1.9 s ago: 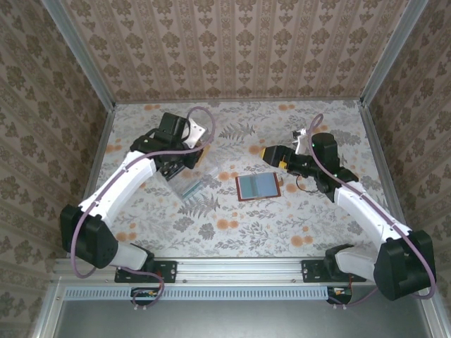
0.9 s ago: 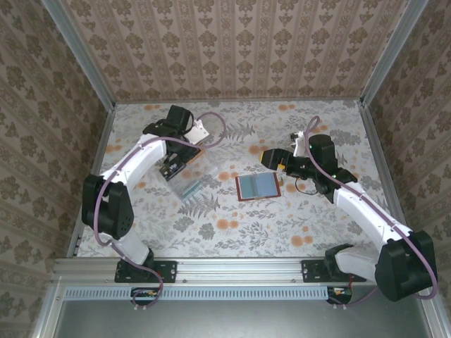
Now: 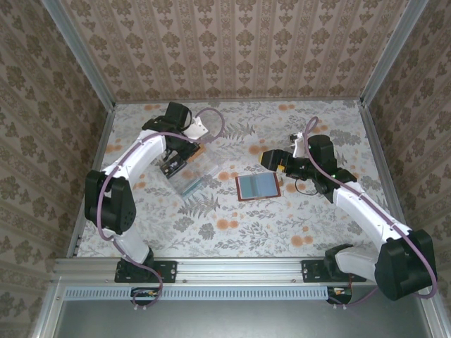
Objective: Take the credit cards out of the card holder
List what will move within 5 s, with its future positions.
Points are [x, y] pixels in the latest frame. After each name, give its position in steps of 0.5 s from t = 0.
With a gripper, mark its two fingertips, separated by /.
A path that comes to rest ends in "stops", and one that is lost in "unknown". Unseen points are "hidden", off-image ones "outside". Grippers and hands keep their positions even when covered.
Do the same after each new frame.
robot's left gripper: [192, 150]/[192, 150] [189, 150]/[189, 150] [186, 147]/[194, 154] [178, 133]/[199, 145] [193, 150]/[207, 149] [220, 170]/[232, 167] [234, 186]/[243, 183] [239, 186]/[247, 183] [242, 188]/[250, 185] stops
robot's right gripper: [259, 159]/[274, 164] [259, 159]/[274, 165] [259, 159]/[274, 165] [256, 164]/[273, 169] [266, 179]/[275, 180] [266, 188]/[271, 189] [264, 191]/[271, 192] [270, 187]/[279, 188] stops

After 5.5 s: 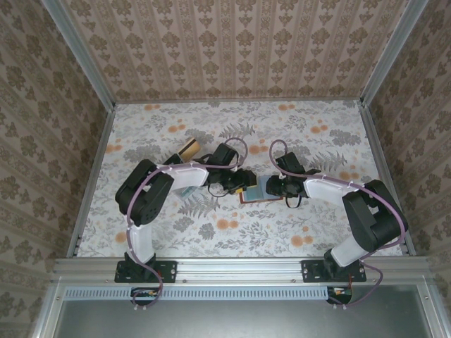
robot's left gripper: [245, 189]/[256, 185] [255, 185]/[264, 181] [267, 185]/[276, 182] [254, 180]/[263, 177] [246, 189]/[248, 189] [245, 192]/[246, 192] [245, 192]/[246, 192] [245, 192]/[245, 192] [243, 191]/[245, 191] [241, 192]/[243, 192] [241, 194]/[241, 194]
robot's right gripper: [269, 189]/[278, 190] [269, 188]/[278, 190] [282, 181]/[292, 183] [277, 183]/[285, 185] [262, 187]/[267, 188] [259, 190]/[262, 191] [258, 191]/[259, 191] [260, 188]/[260, 189] [260, 188]/[261, 189] [256, 187]/[258, 188] [256, 189]/[257, 189]

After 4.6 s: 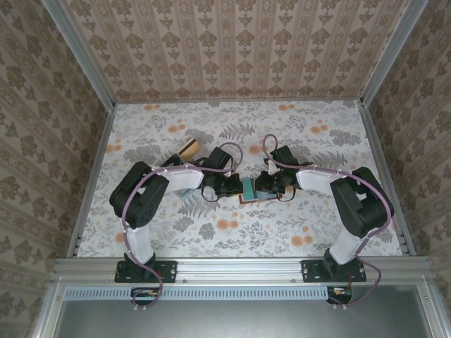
teal card with black stripe: [249, 189] [249, 189] [250, 189] [250, 189] [251, 189] [251, 189] [252, 189] [251, 188] [251, 187] [254, 186] [261, 182]
robot's right gripper: [256, 188]/[258, 188] [256, 189]/[257, 189] [260, 189]/[260, 189] [258, 189]/[259, 190] [267, 184]/[267, 185] [268, 183]/[270, 183] [258, 187]/[261, 188] [258, 186]/[262, 187] [258, 186]/[258, 186] [261, 183]/[261, 183] [268, 181]/[268, 181]

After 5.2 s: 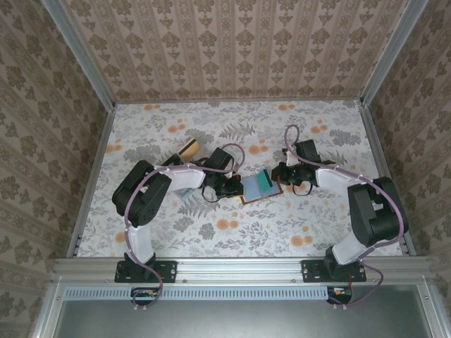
teal card with black stripe: [264, 180] [270, 175] [264, 153] [260, 147] [257, 147] [256, 147] [255, 148] [239, 160] [209, 178] [191, 188] [189, 188]
robot's left gripper: [242, 195]/[242, 195] [236, 187]/[244, 184] [242, 158]/[247, 154] [249, 148]/[251, 145] [252, 152]/[254, 149] [253, 150]/[254, 148] [253, 148]/[253, 147] [242, 156]/[242, 156] [210, 178]/[210, 178] [199, 185]/[200, 185] [192, 183]/[192, 183]
robot's right gripper: [271, 177]/[271, 177] [276, 171]/[276, 172] [271, 152]/[272, 152] [267, 147]/[267, 147] [265, 147]/[265, 147] [264, 149]/[264, 149] [263, 149]/[265, 151] [264, 151]/[276, 159] [265, 151]/[278, 159] stops

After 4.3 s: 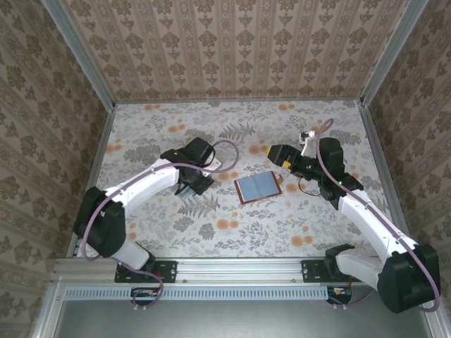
robot's left gripper: [202, 184]/[202, 184] [195, 183]/[195, 183] [189, 184]/[189, 184] [188, 184]/[189, 185] [185, 182]/[189, 186] [180, 178]/[185, 183] [177, 176]/[187, 183] [179, 181]/[189, 189] [174, 179]/[181, 185] [142, 160]/[170, 164] [115, 192]/[138, 178]
robot's right gripper: [267, 151]/[280, 159] [267, 152]/[280, 160] [267, 152]/[280, 160] [267, 152]/[280, 160] [267, 153]/[280, 161] [267, 153]/[280, 161] [267, 153]/[280, 161] [267, 153]/[280, 161] [267, 153]/[280, 161] [269, 156]/[284, 164] [272, 156]/[289, 163]

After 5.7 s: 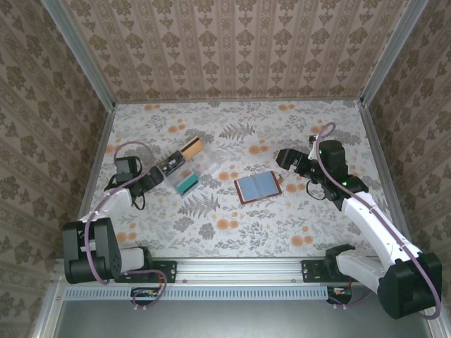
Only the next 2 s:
teal card with black stripe: [187, 183] [197, 177] stops
gold card: [192, 148] [203, 143] stops
black card: [172, 163] [183, 156] stops
clear plastic card stand: [190, 167] [200, 161] stops
robot's left gripper: [135, 188]/[156, 176] [146, 178]/[167, 168] [128, 169]/[152, 160] [124, 174]/[148, 168] [131, 164]/[156, 161]
robot's right gripper: [280, 155]/[299, 162] [290, 159]/[313, 165] [301, 159]/[327, 161] [303, 158]/[328, 159] [303, 156]/[327, 156]

